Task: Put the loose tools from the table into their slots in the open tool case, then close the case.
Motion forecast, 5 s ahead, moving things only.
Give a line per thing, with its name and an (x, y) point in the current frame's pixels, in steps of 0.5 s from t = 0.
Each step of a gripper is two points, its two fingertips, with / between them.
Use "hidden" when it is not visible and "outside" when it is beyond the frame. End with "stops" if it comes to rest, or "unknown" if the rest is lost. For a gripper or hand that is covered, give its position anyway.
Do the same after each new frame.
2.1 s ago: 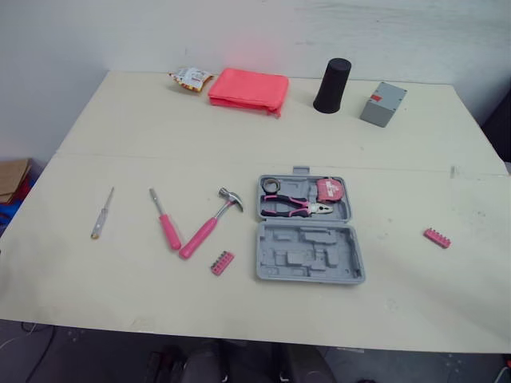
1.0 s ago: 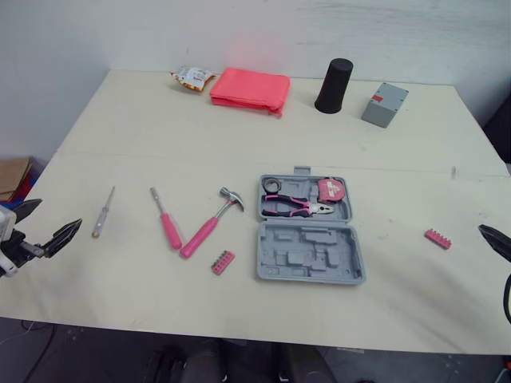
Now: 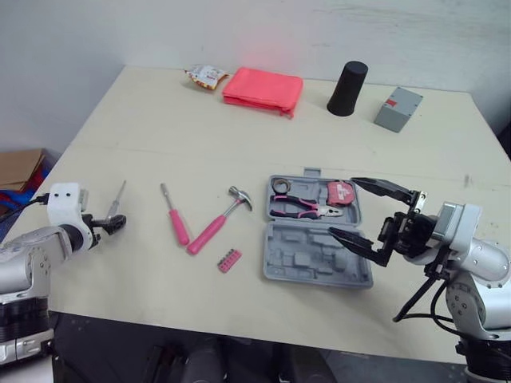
clear tester screwdriver: (114, 206) (115, 204) (184, 202) (281, 227) (311, 237) (309, 228) (307, 230) (307, 232) stops
left gripper: (86, 212)/(125, 219) (110, 214)/(116, 216) (178, 207)/(181, 212) (269, 222)/(270, 229) (294, 231)/(295, 236) (292, 222)/(293, 227) (293, 224)/(295, 230) (331, 215)/(331, 234) (313, 227)/(312, 232) (303, 232)/(302, 237) (292, 237)/(292, 242)
right gripper: (350, 179)/(328, 229) (358, 186)/(335, 232) (385, 198)/(359, 241) (404, 215)/(377, 257) (407, 225)/(378, 266) (407, 224)/(376, 265) (404, 217)/(372, 259) (402, 218)/(371, 259) (404, 219)/(372, 259) (422, 219)/(388, 259) (440, 220)/(403, 258)

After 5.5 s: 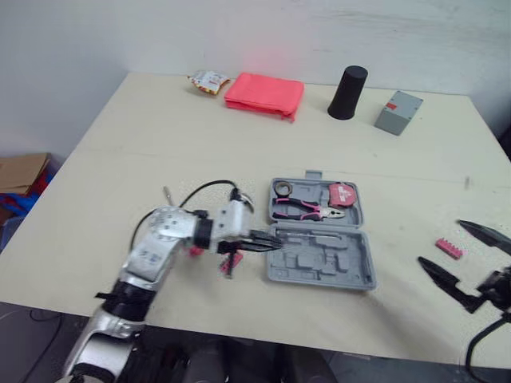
pink-handled hammer: (222, 223) (219, 225) (219, 224) (221, 223) (221, 222) (238, 205) (295, 205) (334, 242) (327, 246) (319, 251) (319, 251)
left gripper: (283, 241)/(283, 247) (107, 217)/(134, 236) (75, 226)/(110, 240) (171, 204)/(197, 222) (206, 218)/(226, 231) (230, 204)/(236, 214) (284, 201)/(288, 214) (325, 235)/(327, 248) (318, 239)/(321, 253) (312, 243)/(315, 258) (337, 226)/(336, 231)
right gripper: (457, 221)/(418, 258) (509, 257)/(498, 291) outside (399, 200)/(372, 243) (381, 211)/(357, 254) (408, 218)/(378, 258) (437, 230)/(405, 269) (450, 241)/(416, 279) (450, 242)/(414, 280) (450, 243)/(412, 280) (443, 242)/(406, 279)

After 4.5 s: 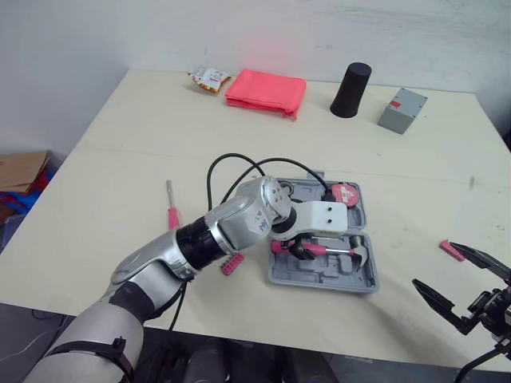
clear tester screwdriver: (308, 236) (308, 237) (310, 238) (312, 239) (308, 246) (315, 244) (312, 242) (308, 240) (304, 239) (306, 239) (309, 239)
pink-handled hammer: (319, 251) (319, 251) (321, 251) (323, 252) (317, 259) (327, 261) (323, 258) (319, 256) (315, 253) (318, 253) (320, 254)
pink bit holder: (453, 251) (452, 251) (454, 252) (456, 255) (448, 260) (467, 263) (461, 258) (455, 253) (449, 248) (451, 251) (454, 252)
pink-handled screwdriver: (173, 214) (174, 213) (177, 213) (180, 213) (180, 223) (181, 217) (177, 217) (173, 218) (168, 218) (171, 217) (175, 216)
grey tool case: (320, 234) (320, 234) (322, 235) (324, 236) (319, 244) (328, 241) (324, 239) (320, 237) (316, 235) (319, 236) (321, 237)
left gripper: (312, 243)/(315, 258) (337, 226)/(336, 231) (332, 242)/(331, 247) (334, 247)/(333, 252) (328, 255)/(327, 260) (346, 211)/(345, 217) (245, 213)/(257, 223) (145, 214)/(168, 229) (45, 215)/(80, 235) (168, 243)/(192, 273) (210, 258)/(233, 283)
right gripper: (450, 243)/(412, 280) (443, 242)/(406, 279) (447, 240)/(409, 277) (454, 239)/(415, 276) (453, 237)/(413, 273) (451, 235)/(415, 274) (471, 242)/(444, 279) (491, 248)/(474, 284) (509, 254)/(503, 288) (440, 234)/(412, 274) (411, 233)/(388, 275)

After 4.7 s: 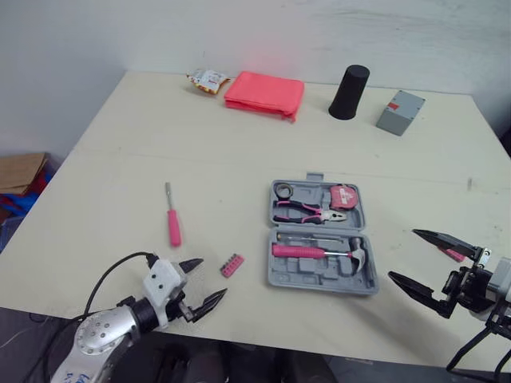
pink bit holder: (232, 266) (234, 265) (237, 266) (258, 254) (286, 260) (284, 263) (288, 264) stops
pink bit holder: (452, 251) (455, 253) (458, 254) stops
left gripper: (204, 259)/(228, 289) (215, 257)/(237, 279) (228, 261)/(241, 273) (251, 248)/(254, 262) (281, 255)/(282, 267) (280, 260)/(281, 270) (283, 261)/(285, 271) (289, 256)/(291, 270) (288, 258)/(289, 268) (265, 243)/(267, 255) (197, 215)/(209, 234)
right gripper: (412, 231)/(388, 273) (411, 235)/(388, 277) (410, 240)/(388, 282) (413, 248)/(389, 290) (421, 258)/(393, 300) (417, 255)/(386, 297) (415, 253)/(384, 294) (412, 254)/(381, 293) (418, 266)/(387, 302) (458, 283)/(424, 317) (505, 296)/(466, 327)

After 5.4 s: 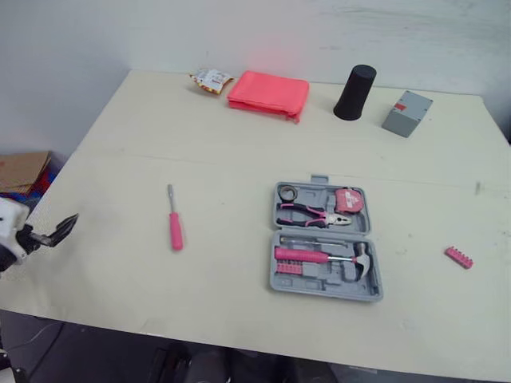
clear tester screwdriver: (311, 243) (306, 237) (308, 238) (306, 237) (305, 236) (305, 235) (304, 234) (303, 234) (306, 235) (305, 233) (302, 230)
pink-handled hammer: (322, 258) (317, 252) (319, 253) (318, 252) (316, 251) (315, 250) (314, 249) (314, 249) (317, 250) (317, 247) (313, 244)
pink bit holder: (289, 267) (285, 262) (288, 263) (286, 261) (285, 260) (285, 260) (284, 259) (283, 260) (285, 261) (285, 258) (282, 255)
pink bit holder: (459, 257) (450, 250) (455, 251) (451, 249) (448, 246) (446, 247) (441, 245) (425, 233) (378, 238) (340, 261) (328, 258)
pink-handled screwdriver: (174, 219) (172, 217) (176, 217) hidden hidden hidden hidden hidden (168, 216) stops
grey tool case: (323, 240) (318, 235) (321, 236) (319, 235) (317, 233) (316, 233) (315, 232) (315, 232) (318, 232) (317, 229) (314, 226)
left gripper: (36, 201)/(78, 214) (135, 173)/(162, 198) (236, 191)/(248, 229) (238, 198)/(249, 237) (241, 204)/(250, 246) (242, 208)/(250, 251) (242, 211)/(248, 255) (244, 216)/(248, 262) (256, 227)/(255, 276) (262, 235)/(260, 284) (261, 238)/(262, 287)
right gripper: outside outside (494, 247)/(461, 262) (473, 244)/(446, 261) (452, 240)/(431, 260) (452, 242)/(428, 259) (449, 244)/(430, 255) (429, 233)/(420, 241) (382, 233)/(377, 248) (343, 254)/(342, 270) (331, 251)/(330, 266)

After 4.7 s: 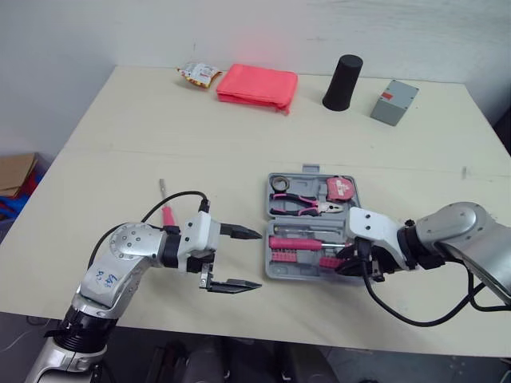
clear tester screwdriver: (304, 231) (300, 229) (297, 229) (293, 228) (295, 229) (294, 231) (295, 232) (294, 234) (288, 233) (293, 233) (297, 232)
pink-handled hammer: (315, 245) (311, 244) (307, 244) (303, 243) (304, 244) (303, 245) (304, 248) (303, 249) (298, 248) (302, 248) (306, 247)
pink bit holder: (284, 255) (280, 255) (275, 253) (271, 252) (271, 252) (271, 254) (272, 256) (271, 257) (265, 257) (269, 256) (273, 255)
pink bit holder: (333, 263) (325, 255) (319, 256) (312, 256) (312, 257) (311, 258) (312, 261) (312, 262) (307, 261) (310, 261) (314, 261)
pink-handled screwdriver: (167, 213) (164, 214) (164, 214) (164, 214) (165, 214) (164, 216) (164, 217) (163, 218) (157, 220) (162, 217) (168, 214)
grey tool case: (316, 227) (312, 226) (309, 226) (305, 227) (307, 227) (306, 229) (307, 230) (306, 231) (300, 231) (304, 231) (308, 231)
left gripper: (263, 236)/(262, 286) (260, 239)/(262, 288) (259, 239)/(261, 288) (257, 239)/(260, 289) (252, 238)/(256, 286) (241, 228)/(247, 274) (176, 219)/(192, 255) (23, 233)/(64, 246) (55, 226)/(94, 237) (105, 229)/(132, 235) (154, 233)/(170, 234)
right gripper: (336, 255)/(335, 271) (328, 248)/(327, 263) (321, 247)/(320, 265) (315, 247)/(312, 267) (311, 247)/(310, 259) (313, 251)/(313, 259) (361, 243)/(356, 250) (507, 223)/(478, 245) (479, 207)/(451, 243) (425, 206)/(404, 247) (372, 204)/(358, 251)

